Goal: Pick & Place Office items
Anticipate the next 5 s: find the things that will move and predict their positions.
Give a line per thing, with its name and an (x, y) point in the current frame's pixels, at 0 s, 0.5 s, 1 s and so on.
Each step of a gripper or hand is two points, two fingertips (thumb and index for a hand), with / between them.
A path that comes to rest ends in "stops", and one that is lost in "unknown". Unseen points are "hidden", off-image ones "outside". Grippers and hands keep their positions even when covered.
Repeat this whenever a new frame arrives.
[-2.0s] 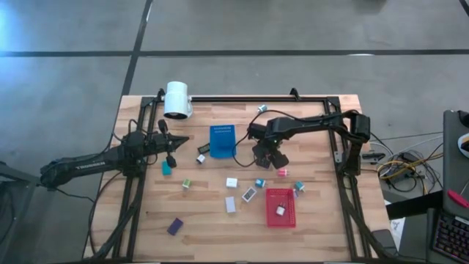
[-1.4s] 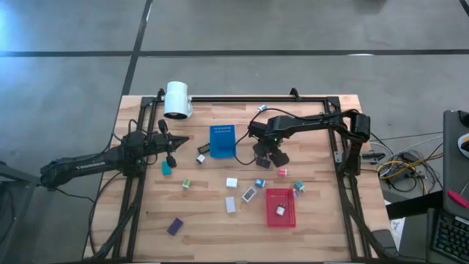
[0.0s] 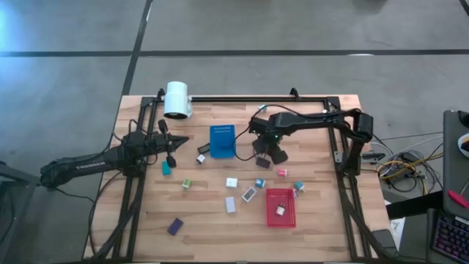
pink plug charger: hidden (261, 148) (291, 136) (303, 133) (303, 134) (301, 135) (298, 141) (290, 152) hidden hidden hidden
right gripper: (262, 147)/(265, 154) (259, 144)/(262, 153) (291, 131)/(292, 142) (304, 129)/(302, 140) (304, 131)/(302, 141) (302, 132)/(300, 142) (299, 137)/(298, 147) (289, 153)/(289, 163) (280, 182)/(284, 190) (274, 200)/(280, 206) (273, 203)/(279, 209)

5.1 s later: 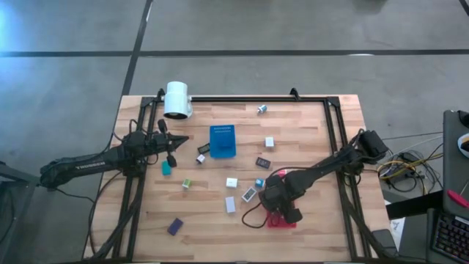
left gripper: (189, 136)/(189, 138) (189, 136)/(189, 138) (189, 136)/(189, 138) (189, 136)/(189, 138) (189, 136)/(189, 138) (188, 135)/(188, 137) (188, 135)/(188, 136) (188, 135)/(188, 136) (184, 133)/(184, 135) (175, 134)/(175, 136) (166, 147)/(166, 153)
right gripper: (273, 204)/(279, 209) (270, 202)/(282, 212) (283, 172)/(289, 182) (295, 149)/(295, 156) (303, 147)/(303, 149) stops

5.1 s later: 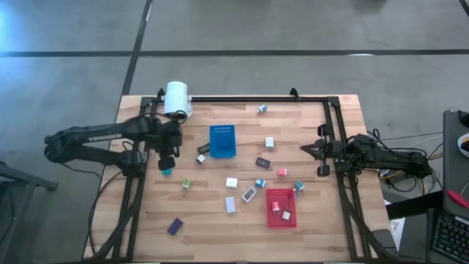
teal box: (166, 168) (166, 168) (166, 166) (166, 165) (165, 166) (165, 166) (166, 164) hidden (200, 142) (197, 143) (191, 144)
left gripper: (165, 150)/(164, 156) (165, 155)/(166, 163) (166, 156)/(166, 166) (167, 157)/(166, 170) (167, 159)/(166, 172) (166, 161)/(164, 169) (167, 162)/(166, 166) (172, 158)/(171, 163) (190, 147)/(189, 152) (197, 141)/(196, 146) (191, 142)/(191, 147)

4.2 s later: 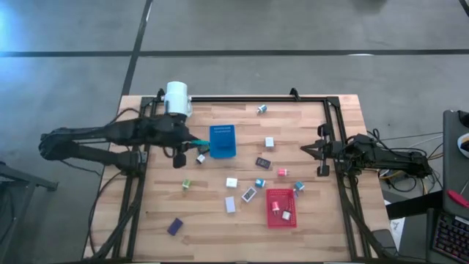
teal box: (200, 142) (194, 143) (189, 145) (183, 146) (183, 146) (174, 135) (193, 113) (211, 124) (226, 134) stops
left gripper: (200, 141)/(199, 145) (195, 142)/(194, 146) (189, 143)/(189, 147) (184, 144)/(184, 148) (184, 144)/(184, 148) (174, 133)/(175, 137) (193, 111)/(194, 116) (210, 122)/(211, 127) (225, 132)/(225, 136) (227, 134)/(227, 139) (227, 135)/(227, 140)

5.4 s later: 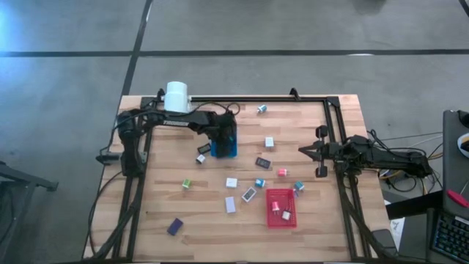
left gripper: (226, 136)/(226, 144) (225, 134)/(225, 143) (215, 125)/(215, 132) (203, 123)/(203, 126) (191, 126)/(191, 128) (185, 131)/(185, 132) (185, 133)/(185, 134) stops
right gripper: (298, 149)/(298, 150) (298, 149)/(298, 150) (298, 149)/(298, 150) (298, 149)/(298, 150) (298, 149)/(298, 150) (297, 149)/(297, 150) (297, 149)/(297, 150) (297, 149)/(297, 150) (296, 144)/(296, 145) (291, 132)/(291, 133) (280, 121)/(280, 125)

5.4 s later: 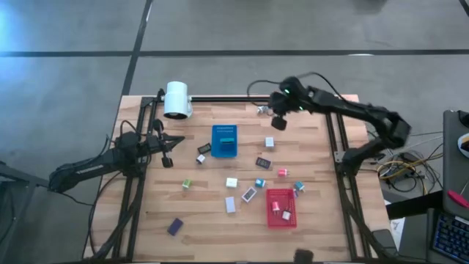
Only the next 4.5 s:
blue and white plug charger: (262, 109) (262, 109) (262, 109) (262, 109) (262, 110) (261, 109) (257, 98) (255, 100) (281, 111) (296, 128)
right gripper: (268, 106)/(269, 114) (264, 104)/(267, 113) (260, 103)/(265, 113) (259, 104)/(264, 114) (259, 106)/(263, 114) (259, 105)/(262, 112) (256, 95)/(259, 102) (256, 95)/(256, 105) (282, 107)/(279, 118) (296, 124)/(292, 134)
hand on the right: outside outside (281, 249)/(284, 230) (281, 248)/(284, 230) (281, 247)/(284, 231) (281, 247)/(284, 235) (282, 257)/(287, 243) outside outside outside

